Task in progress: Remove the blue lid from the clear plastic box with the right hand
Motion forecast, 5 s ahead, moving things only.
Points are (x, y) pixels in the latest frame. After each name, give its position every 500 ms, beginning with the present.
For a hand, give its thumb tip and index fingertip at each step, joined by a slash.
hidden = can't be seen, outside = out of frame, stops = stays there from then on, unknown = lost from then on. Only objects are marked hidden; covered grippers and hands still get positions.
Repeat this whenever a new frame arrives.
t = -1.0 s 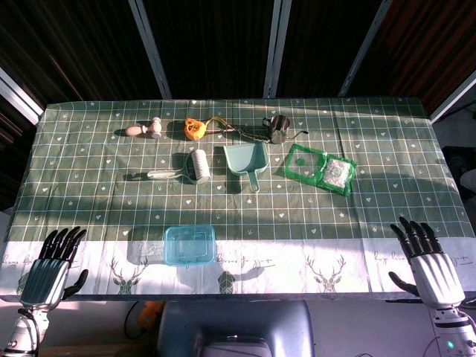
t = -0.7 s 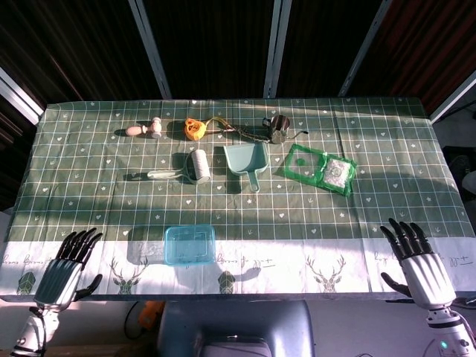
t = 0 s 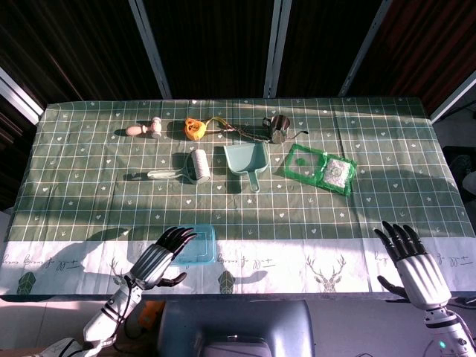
blue plastic lid: (190, 245) (190, 242) (191, 239) (208, 248) (216, 251) stops
clear plastic box: (191, 244) (192, 242) (193, 239) (208, 247) (216, 250) stops
left robot hand: (185, 274)/(197, 234) (194, 264)/(206, 225) (194, 260)/(203, 219) (210, 269)/(222, 229) (217, 274)/(228, 233) (217, 273)/(228, 234) (216, 275)/(226, 234) (216, 275)/(225, 234) stops
right robot hand: (378, 277)/(374, 229) (379, 277)/(377, 229) (374, 277)/(369, 230) (323, 274)/(301, 235) (272, 274)/(252, 233) (245, 277)/(224, 238) (238, 276)/(219, 236) (237, 275)/(218, 235) (236, 275)/(217, 234) (233, 274)/(214, 232) (231, 271)/(212, 230)

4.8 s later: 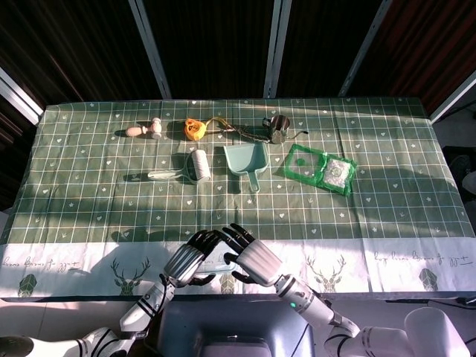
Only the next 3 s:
blue plastic lid: (214, 254) (214, 257) (220, 254) (225, 243) (249, 230) (280, 221) (283, 228)
clear plastic box: (214, 252) (213, 253) (212, 248) (212, 238) (212, 232) stops
left robot hand: (215, 275)/(222, 236) (216, 279)/(224, 239) (214, 272)/(225, 235) (203, 262)/(213, 225) (185, 254)/(193, 217) (163, 253)/(169, 214) (139, 261)/(145, 222)
right robot hand: (232, 272)/(213, 231) (229, 269)/(210, 229) (230, 266)/(211, 226) (237, 258)/(219, 218) (260, 244)/(244, 206) (289, 235)/(273, 200) (295, 251)/(271, 217)

